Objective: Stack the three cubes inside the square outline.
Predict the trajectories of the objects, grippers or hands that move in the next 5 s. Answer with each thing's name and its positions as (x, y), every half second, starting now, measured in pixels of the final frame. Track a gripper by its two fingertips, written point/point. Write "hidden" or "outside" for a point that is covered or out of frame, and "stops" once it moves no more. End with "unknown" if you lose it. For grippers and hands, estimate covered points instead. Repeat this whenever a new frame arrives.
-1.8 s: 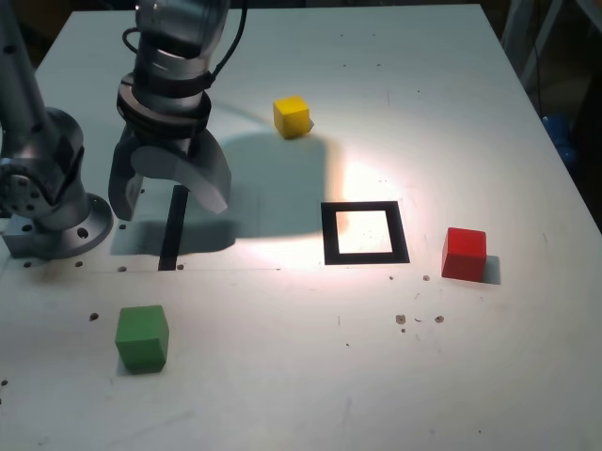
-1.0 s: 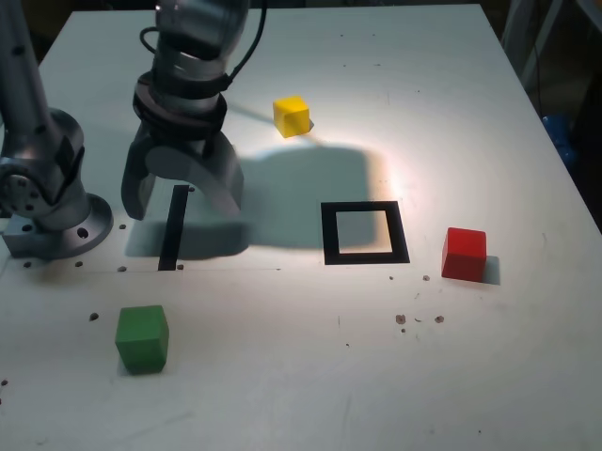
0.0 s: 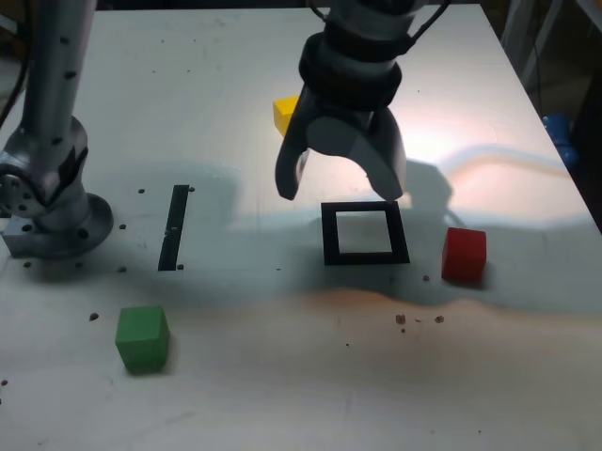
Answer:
red cube: (464, 255) (464, 255) (464, 255) (464, 255) (460, 254) (442, 244) (404, 218) (372, 208) (363, 220) stops
gripper: (384, 215)/(300, 185) (457, 234)/(372, 206) (494, 253)/(410, 227) (505, 271)/(427, 246) (456, 271)/(426, 261) (454, 270)/(426, 261) (409, 223)/(381, 215) (381, 224)/(353, 217) (408, 242)/(338, 225) (406, 213)/(329, 198) (352, 154)/(281, 143)

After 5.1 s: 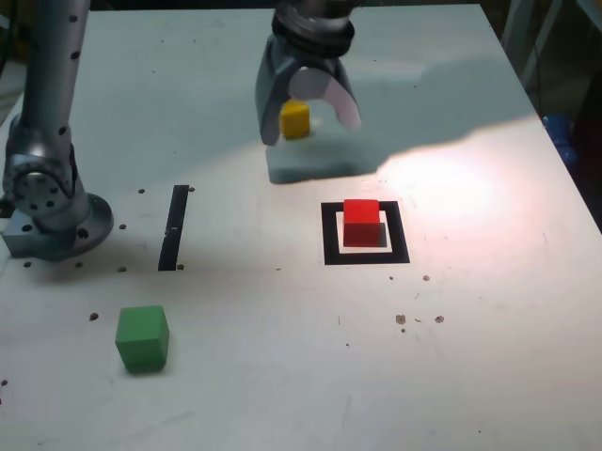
yellow cube: (292, 116) (292, 116) (292, 116) (293, 117) (295, 118) (314, 126) (344, 139) (357, 166) (365, 190) (371, 198) (371, 198)
gripper: (341, 141)/(271, 131) (319, 121)/(256, 114) (300, 128)/(269, 125) (291, 128)/(272, 126) (296, 130)/(276, 128) (326, 120)/(304, 116) (352, 154)/(328, 149) (367, 182)/(340, 176) (372, 204)/(347, 197) (423, 216)/(342, 193) (411, 196)/(328, 174)

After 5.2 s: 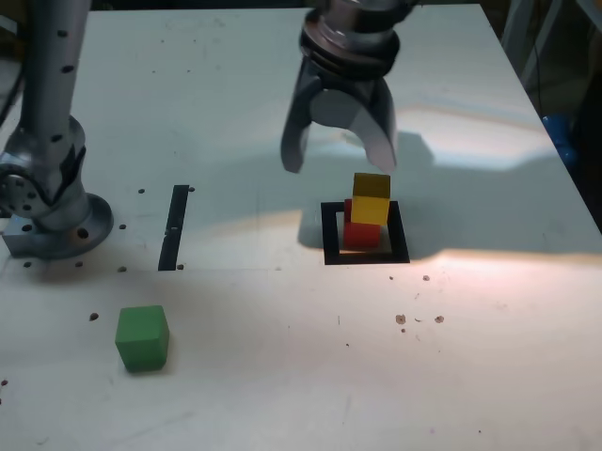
green cube: (142, 338) (142, 338) (142, 338) (142, 338) (142, 338) (142, 338) (142, 338) (176, 285) (211, 232) (263, 206) (315, 179)
gripper: (383, 178)/(298, 156) (295, 191)/(203, 172) (240, 243)/(141, 227) (206, 291)/(106, 274) (193, 336)/(97, 314) (154, 351)/(110, 340) (153, 351)/(123, 344) (157, 339)/(128, 331) (217, 255)/(189, 247) (304, 180)/(277, 172) (364, 162)/(337, 155)

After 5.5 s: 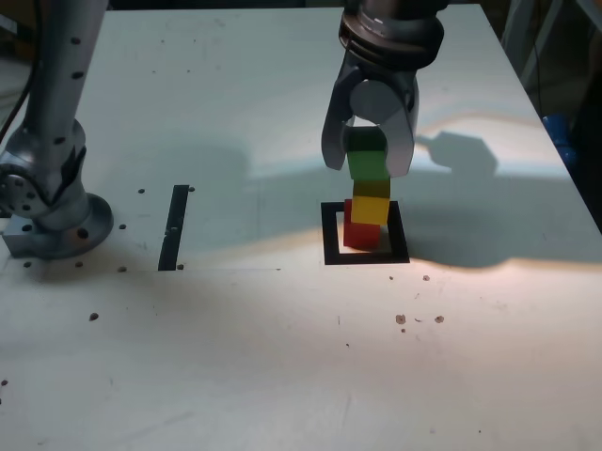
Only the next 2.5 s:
green cube: (367, 153) (372, 169) stops
gripper: (379, 168)/(352, 161) (434, 188)/(347, 163) (427, 181)/(340, 157) (317, 148)/(230, 128) (249, 190)/(164, 171) (224, 225)/(142, 206)

